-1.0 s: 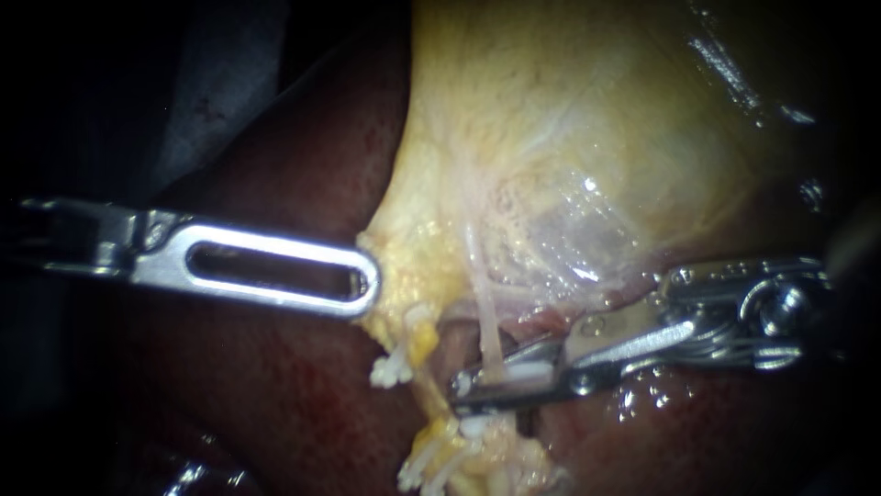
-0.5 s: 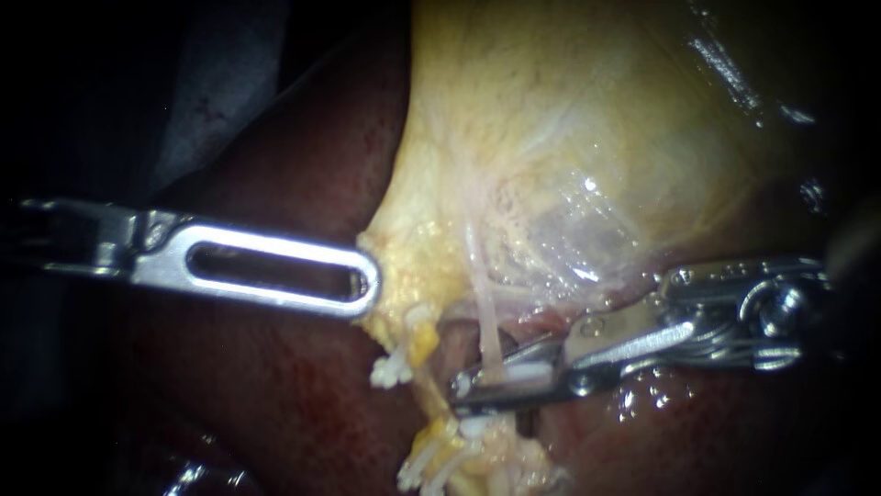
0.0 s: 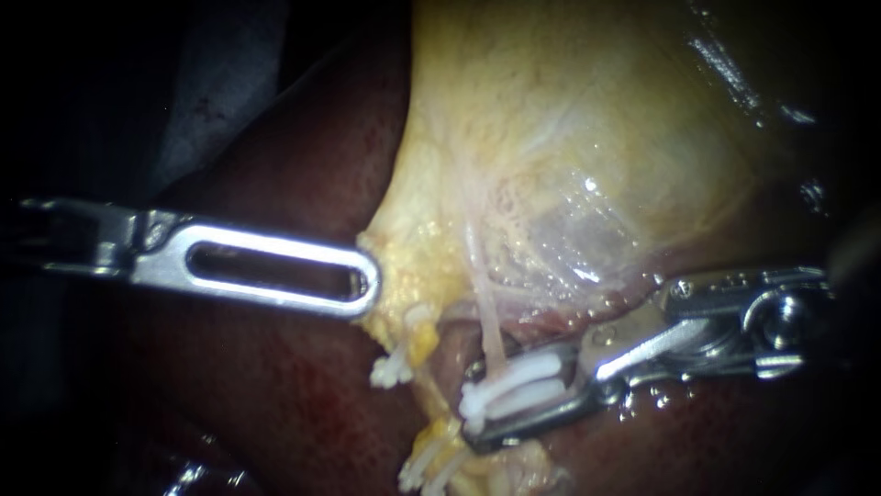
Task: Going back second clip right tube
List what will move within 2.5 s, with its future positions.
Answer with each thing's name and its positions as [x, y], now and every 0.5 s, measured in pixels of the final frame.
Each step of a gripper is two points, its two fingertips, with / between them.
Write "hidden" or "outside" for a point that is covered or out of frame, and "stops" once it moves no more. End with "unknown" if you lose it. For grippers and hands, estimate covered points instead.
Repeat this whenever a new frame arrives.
yellow gallbladder: [578, 152] [578, 152] [578, 152] [578, 152] [585, 152] [597, 154]
left gripper: [379, 288]/[373, 293] [379, 288]/[373, 293] [378, 288]/[372, 293] [375, 282]/[370, 289] [396, 283]/[391, 289] [435, 291]/[429, 296]
right gripper: [469, 371]/[472, 444] [507, 346]/[490, 420] [563, 286]/[570, 364] [619, 216]/[634, 306] [633, 193]/[647, 290] [618, 206]/[632, 303]

